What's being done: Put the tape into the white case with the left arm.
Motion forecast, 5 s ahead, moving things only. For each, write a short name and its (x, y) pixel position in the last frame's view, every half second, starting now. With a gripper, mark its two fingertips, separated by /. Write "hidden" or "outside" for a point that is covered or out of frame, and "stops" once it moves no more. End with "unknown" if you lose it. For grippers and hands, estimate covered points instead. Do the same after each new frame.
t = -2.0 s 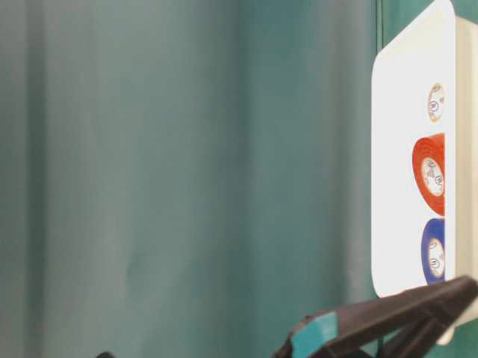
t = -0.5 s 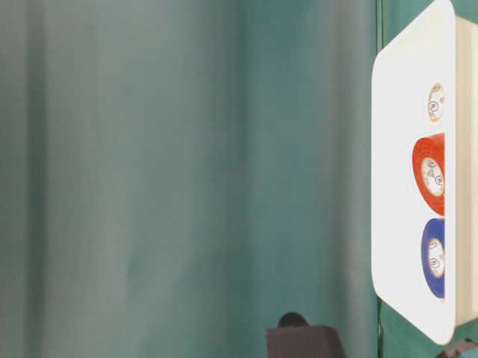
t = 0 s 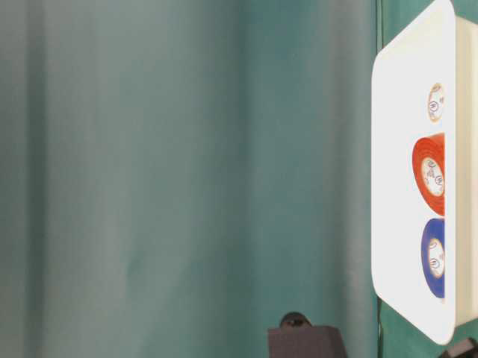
yellow tape roll: hidden hidden hidden (461, 300) (393, 256) (368, 207) (367, 181) (378, 164) (388, 150) (390, 135) (392, 115)
robot's left gripper: outside outside outside (475, 325)/outside (363, 242)/(374, 245) (344, 206)/(353, 203) (348, 185)/(356, 180) (335, 185)/(359, 169) (328, 182)/(355, 163) (310, 211)/(332, 205) (325, 260)/(345, 282)

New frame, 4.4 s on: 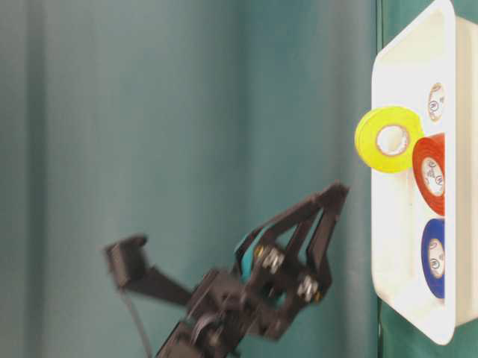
yellow tape roll: (390, 139) (392, 120) (394, 100) (396, 84) stops
robot's left gripper: (311, 198)/(335, 188) (323, 251)/(342, 266) (339, 289)/(364, 333) (339, 289)/(364, 333) (388, 273)/(432, 322) outside outside outside outside outside outside

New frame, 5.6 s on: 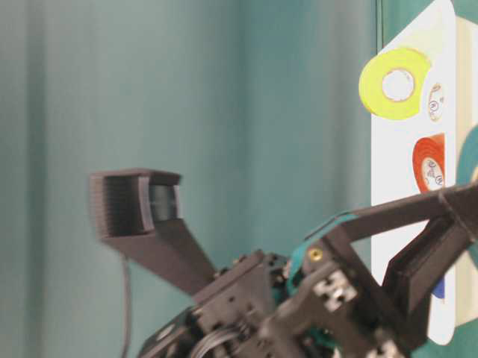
teal tape roll: (477, 198) (447, 191) (401, 192) (397, 190) (393, 187) (393, 185) (404, 182) (412, 181) stops
robot's left gripper: (467, 187)/outside (413, 186)/(423, 184) (377, 195)/(383, 190) (372, 211)/(378, 205) (363, 206)/(369, 199) (362, 195)/(380, 177) (349, 203)/(371, 182) (341, 238)/(365, 229) (367, 269)/(402, 286) (422, 324)/outside (444, 349)/outside

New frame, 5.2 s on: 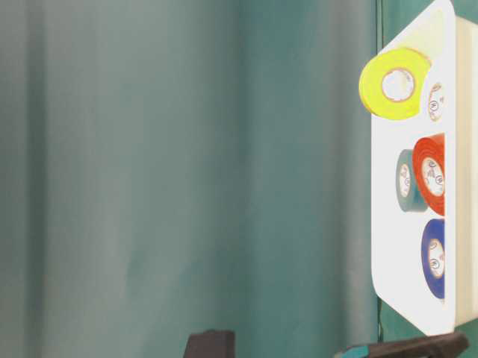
robot's left gripper: (453, 340)/outside outside outside (473, 281)/outside outside outside outside outside outside outside outside

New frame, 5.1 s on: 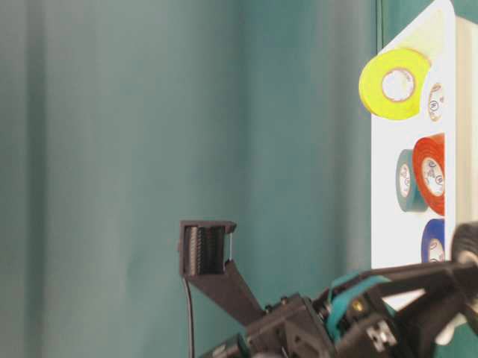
black tape roll: (477, 277) (395, 248) (382, 244) (402, 242) (412, 244) stops
robot's left gripper: (468, 267)/outside (382, 246)/(388, 243) (367, 246)/(373, 242) (367, 247)/(381, 239) (353, 248)/(381, 241) (355, 245)/(394, 261) (375, 238)/(427, 267) (355, 237)/(403, 265) (329, 270)/(371, 307) (303, 351)/outside outside

